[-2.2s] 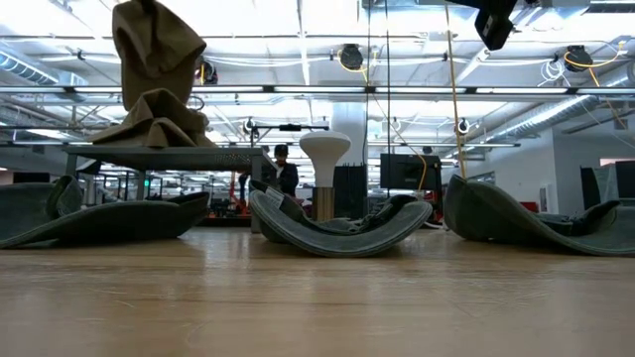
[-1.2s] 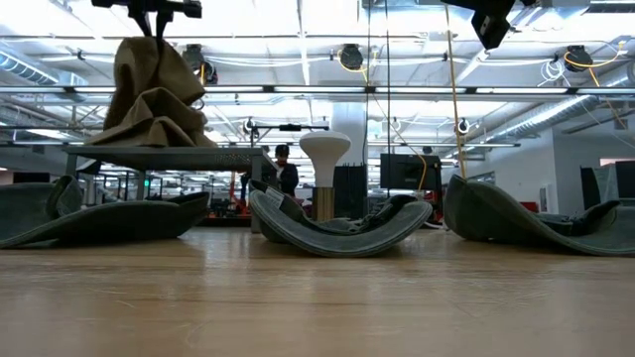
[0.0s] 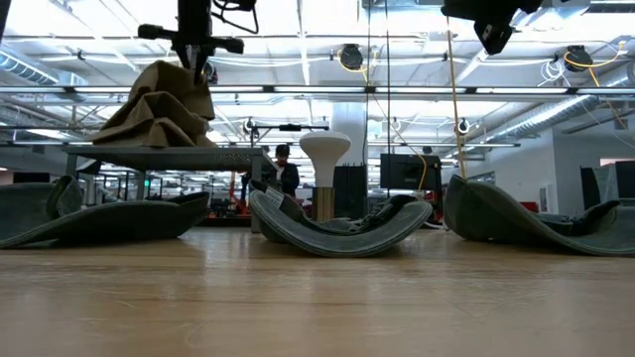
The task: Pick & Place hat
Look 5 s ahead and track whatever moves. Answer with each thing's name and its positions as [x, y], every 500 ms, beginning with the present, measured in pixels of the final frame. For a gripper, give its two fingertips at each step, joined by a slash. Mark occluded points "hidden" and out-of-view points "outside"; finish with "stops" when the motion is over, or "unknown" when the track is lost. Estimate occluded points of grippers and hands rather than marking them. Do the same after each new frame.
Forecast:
robot's left gripper: [193, 85]/[195, 85] [187, 98]/[189, 98] [154, 122]/[157, 123] [151, 121]/[163, 125] [176, 101]/[197, 100] [220, 64]/[236, 55] outside outside outside stops
robot's right gripper: [450, 0]/[448, 6] [450, 2]/[449, 7] [450, 1]/[449, 7] [450, 1]/[449, 7] [451, 5]/[450, 10] [448, 8]/[447, 13] outside/[447, 23] [462, 14]/[474, 44] [555, 93]/[592, 109] [621, 145]/outside [633, 198]/outside

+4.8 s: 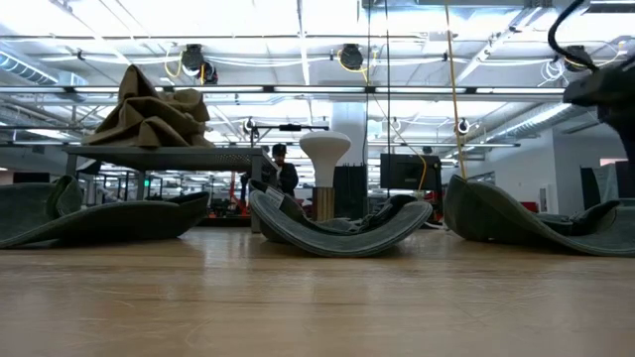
dark green cap: [548, 220] [546, 220] [536, 211] [507, 152] [453, 58] [408, 25] [365, 6] [364, 2] [364, 0] hidden hidden
dark green cap with white tag: [337, 224] [337, 224] [334, 224] [323, 225] stops
robot's right gripper: [633, 181]/outside [596, 207]/[629, 218] [587, 206]/[588, 206] [555, 123]/[556, 123] [495, 36]/[495, 36] outside outside outside outside outside outside

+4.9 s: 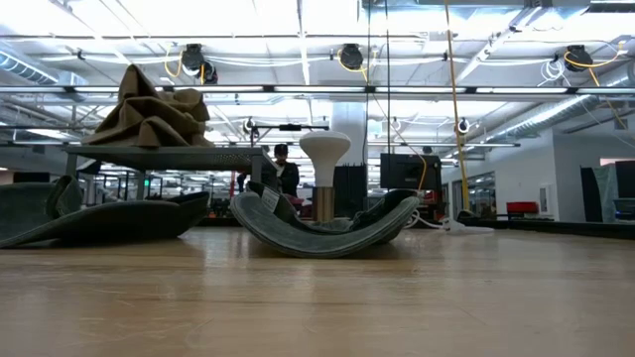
dark green cap: hidden hidden [373, 1] [321, 7] [284, 10] [269, 12] [248, 24] [232, 48] [231, 75] [231, 101] [230, 117]
robot's left gripper: outside outside outside outside outside outside outside [249, 13]/[249, 13] [239, 50]/[239, 50] [230, 69]/[230, 68] [223, 84]/[223, 84]
robot's right gripper: outside outside outside outside outside outside/[397, 6] [386, 18]/[388, 45] [374, 34]/[379, 57] [375, 41]/[380, 63] stops

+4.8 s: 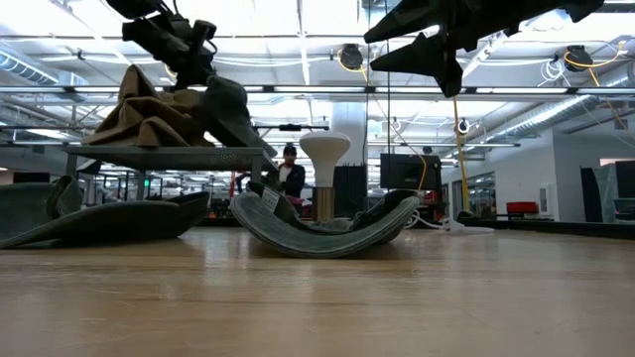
dark green cap: [230, 117] [229, 118] [225, 119] [216, 122] [218, 119] [218, 119] [218, 119] [218, 119] [215, 119] [210, 119] [209, 119]
robot's left gripper: [224, 87]/[224, 87] [218, 89]/[218, 89] [210, 80]/[210, 79] [189, 97]/[190, 97] [190, 99]/[198, 89] [193, 77]/[205, 65] [233, 68]/[244, 62] [254, 102]/[265, 104] [252, 128]/[261, 133] [255, 136]/[261, 139] [262, 136]/[268, 137]
robot's right gripper: [375, 41]/[380, 62] [375, 42]/[379, 63] [374, 43]/[379, 64] [374, 45]/[379, 65] [374, 45]/[379, 65] [376, 45]/[380, 66] [375, 47]/[379, 67] [371, 54]/[376, 73] stops

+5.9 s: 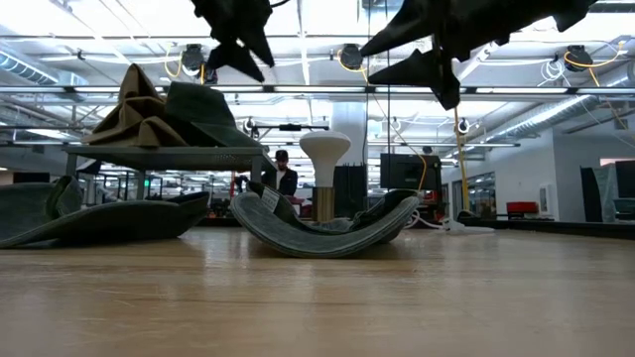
dark green cap with white tag: [324, 226] [324, 226] [324, 226] [324, 226] [321, 226] [326, 197] [336, 149] [351, 111] [362, 76] [371, 41] [377, 16]
robot's left gripper: [264, 80]/[274, 66] [268, 51]/[281, 24] [257, 19]/outside [252, 10]/outside [243, 16]/outside [242, 16]/outside [250, 9]/outside [252, 9]/outside [250, 4]/outside outside outside
robot's right gripper: [371, 53]/[377, 75] [400, 37]/[411, 71] [445, 132]/[467, 159] [428, 156]/[449, 181] [383, 176]/[403, 202] [390, 196]/[391, 197] [407, 132]/[407, 132] [428, 91]/[428, 91] [430, 75]/[430, 75] [426, 31]/[426, 31] outside

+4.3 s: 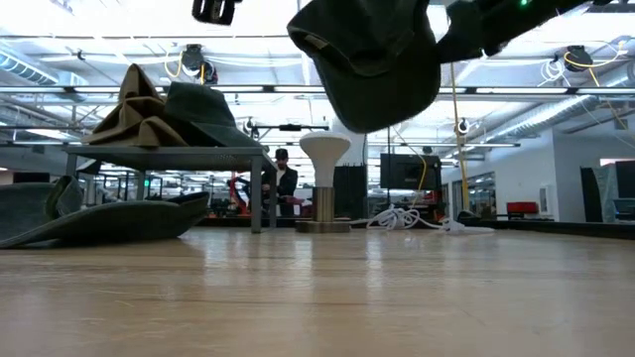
dark green cap with white tag: [367, 55] [377, 22] [377, 8] [350, 5] [337, 2] [339, 0] [338, 1] [333, 6] [313, 7] [292, 9] [256, 12]
robot's right gripper: [425, 52]/[425, 52] [432, 5]/[432, 5] outside outside outside outside outside outside outside outside outside

